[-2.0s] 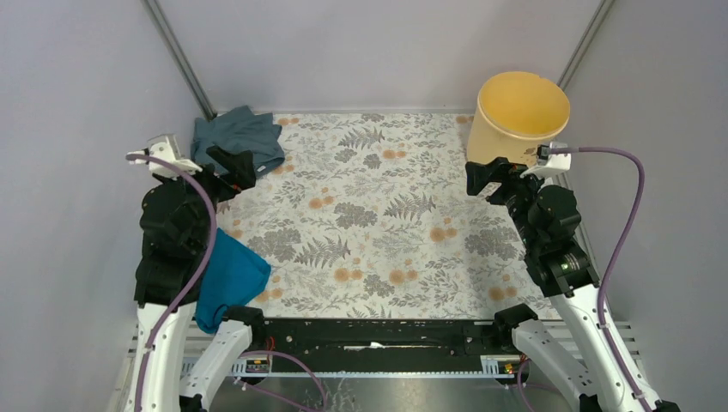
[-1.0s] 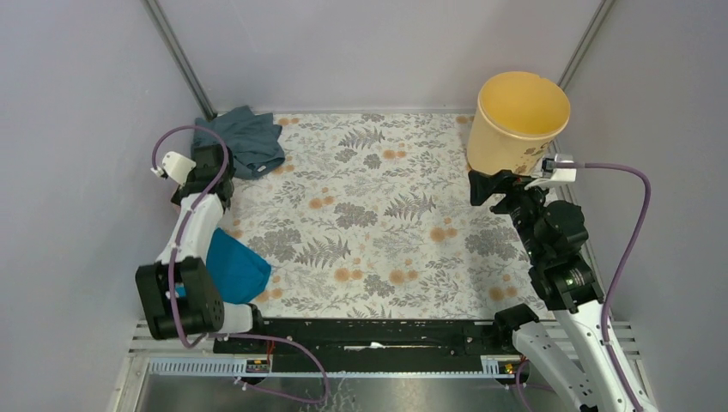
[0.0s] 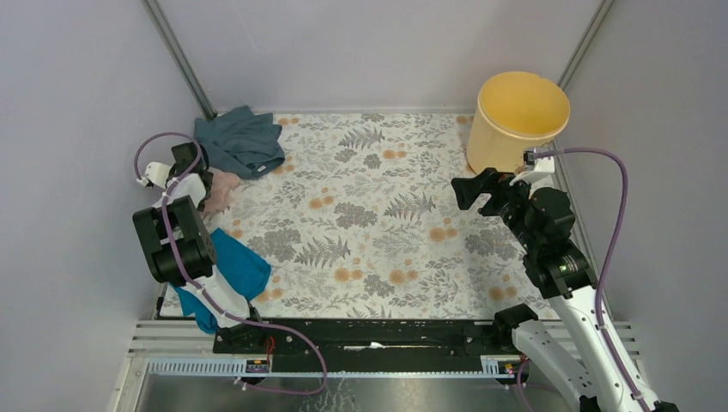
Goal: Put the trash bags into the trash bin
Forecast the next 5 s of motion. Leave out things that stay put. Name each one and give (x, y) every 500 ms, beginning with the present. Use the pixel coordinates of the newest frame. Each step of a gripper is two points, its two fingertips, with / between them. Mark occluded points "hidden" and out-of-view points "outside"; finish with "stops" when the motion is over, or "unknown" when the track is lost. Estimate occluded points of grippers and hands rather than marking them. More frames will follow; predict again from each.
pink plastic trash bag: (216, 191) (235, 183) (327, 166) (395, 179) (403, 189) (410, 207) (418, 233) (379, 234) (393, 241) (397, 242) (398, 233)
robot's left gripper: (197, 204)/(201, 186) (226, 191)/(226, 189) (322, 163)/(323, 161) (384, 184)/(388, 181) (387, 186)/(392, 184) (374, 170)/(394, 166) (346, 152)/(364, 142) (349, 153)/(367, 142) (354, 215)/(379, 211) (364, 242)/(388, 239) (361, 231)/(369, 230)
robot's right gripper: (454, 179)/(484, 180) (453, 183)/(482, 187) (436, 193)/(463, 195) (410, 198)/(427, 200) (414, 198)/(421, 204) (420, 202)/(420, 202) (392, 202)/(392, 202) (402, 245)/(402, 245) (415, 250)/(415, 250) (417, 254)/(417, 254) (422, 212)/(422, 212)

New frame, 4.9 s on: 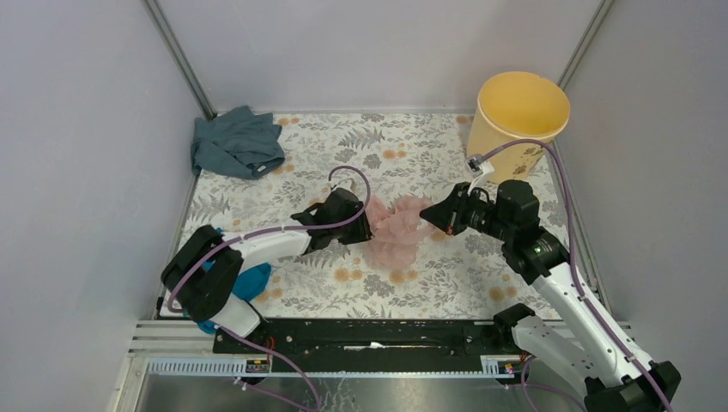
pink plastic trash bag: (397, 232) (403, 239) (411, 245) (417, 246) (406, 244) (370, 242) (374, 233) (377, 220) (379, 216) (383, 210) (392, 202)
robot's left gripper: (364, 235)/(373, 234) (348, 225)/(366, 222) (373, 244)/(393, 251) (394, 223)/(416, 240) (401, 221)/(403, 222) (372, 207)/(372, 207) (373, 200)/(373, 200) (341, 192)/(341, 192) (346, 194)/(350, 193) (314, 221)/(344, 218) (334, 238)/(359, 234)
robot's right gripper: (421, 213)/(421, 213) (423, 230)/(423, 230) (410, 214)/(410, 214) (411, 203)/(411, 203) (410, 205)/(414, 207) (400, 246)/(418, 245) (366, 261)/(396, 252) (417, 229)/(417, 229) (402, 232)/(402, 232) (416, 236)/(416, 236) (415, 237)/(415, 237)

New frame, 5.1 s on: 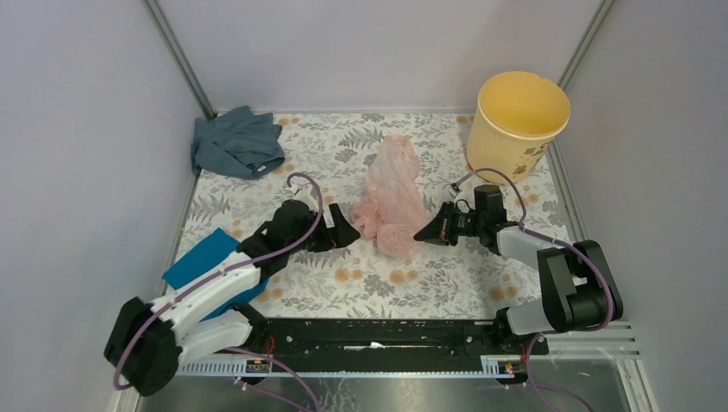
pink plastic trash bag: (392, 201) (392, 203) (384, 203) (371, 206) (365, 208) (362, 209) (367, 227) (363, 202) (363, 186) stops
robot's left gripper: (335, 238)/(359, 233) (354, 233)/(361, 230) (318, 215)/(318, 215) (271, 208)/(271, 208) (294, 169)/(294, 169) (367, 219)/(367, 219) (398, 291)/(398, 291) (403, 230)/(419, 236) (345, 236)/(374, 240) (323, 229)/(353, 227) (347, 222)/(349, 221)
robot's right gripper: (414, 237)/(414, 237) (414, 238)/(414, 238) (420, 232)/(420, 232) (421, 226)/(421, 226) (407, 189)/(412, 189) (417, 204)/(442, 206) (429, 214)/(456, 214) (424, 234)/(450, 236) (422, 231)/(448, 234) (417, 220)/(437, 229) (426, 219)/(426, 219)

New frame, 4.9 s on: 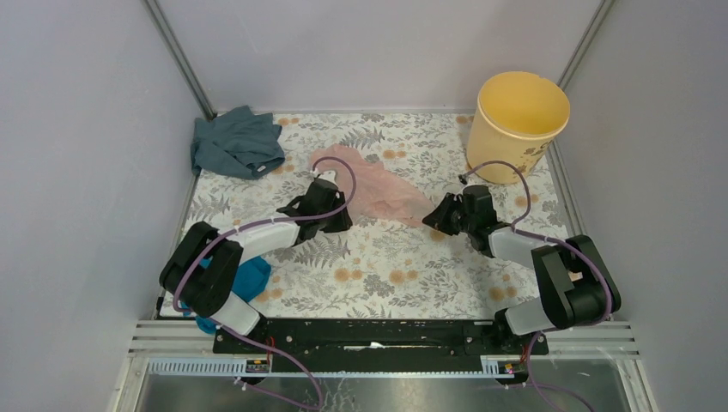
pink plastic trash bag: (363, 186) (377, 195) (367, 224) (365, 227) (366, 225) (379, 206) (395, 202) (390, 209) (377, 225) stops
robot's left gripper: (344, 223)/(350, 222) (359, 215)/(359, 215) (365, 219)/(365, 219) (367, 218)/(367, 218) (369, 215)/(369, 215) (367, 184)/(367, 184) (343, 216)/(359, 216) (352, 228)/(383, 237) (342, 248)/(373, 256) (355, 289)/(381, 298) (362, 276)/(387, 285)
robot's right gripper: (424, 220)/(426, 220) (432, 209)/(441, 211) (420, 223)/(440, 230) (427, 227)/(432, 231) (423, 220)/(425, 221) (443, 206)/(443, 206) (440, 211)/(440, 211) (437, 216)/(437, 216) stops

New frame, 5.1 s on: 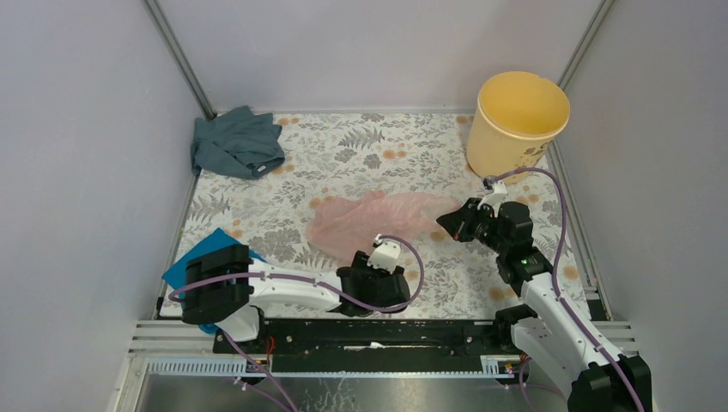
pink plastic trash bag: (377, 223) (377, 223) (380, 221) (385, 221) (380, 191) (364, 135) (367, 95) (378, 27) (379, 146) (386, 129) (362, 152)
robot's left gripper: (363, 275)/(387, 284) (369, 275)/(389, 282) (377, 275)/(389, 279) (377, 277)/(377, 277) (347, 214)/(347, 214) (346, 70)/(346, 70) (327, 205)/(327, 205) (273, 77)/(273, 77) (327, 228)/(327, 228) (293, 118)/(293, 118) (304, 215)/(304, 215)
robot's right gripper: (438, 218)/(438, 218) (438, 218)/(438, 218) (439, 219)/(439, 219) (442, 223)/(442, 223) (439, 223)/(439, 223) (433, 73)/(433, 73) (418, 202)/(418, 202) (460, 80)/(460, 80) (419, 211)/(419, 211) (444, 125)/(444, 125) (391, 223)/(391, 223)

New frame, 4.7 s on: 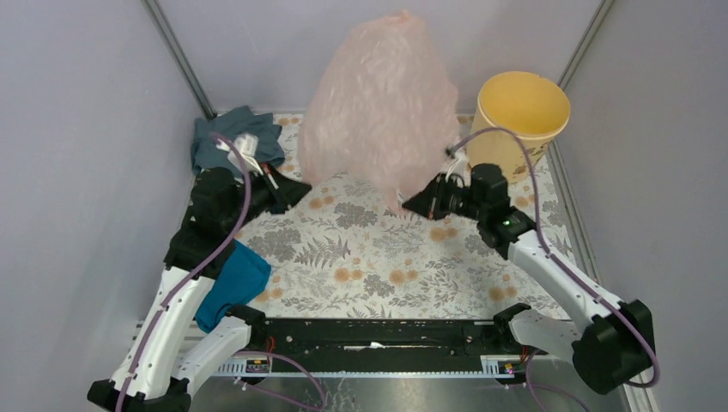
pink plastic trash bag: (380, 112) (345, 188) (333, 207) (330, 211) (330, 205) (327, 197) (339, 180) (348, 184) stops
robot's left gripper: (310, 184)/(310, 184) (302, 204)/(302, 204) (345, 205)/(345, 205) (363, 201)/(363, 201) (364, 200)/(364, 200) (348, 189)/(369, 189) (342, 184)/(363, 195) (361, 184)/(374, 193) (363, 185)/(363, 185) (349, 187)/(349, 187) (350, 191)/(350, 191)
robot's right gripper: (402, 204)/(402, 204) (378, 226)/(378, 226) (363, 226)/(363, 226) (359, 209)/(363, 206) (354, 214)/(366, 203) (357, 200)/(357, 200) (362, 176)/(362, 176) (361, 178)/(361, 178) (364, 177)/(370, 182) (440, 163)/(480, 166) (472, 110)/(509, 104)

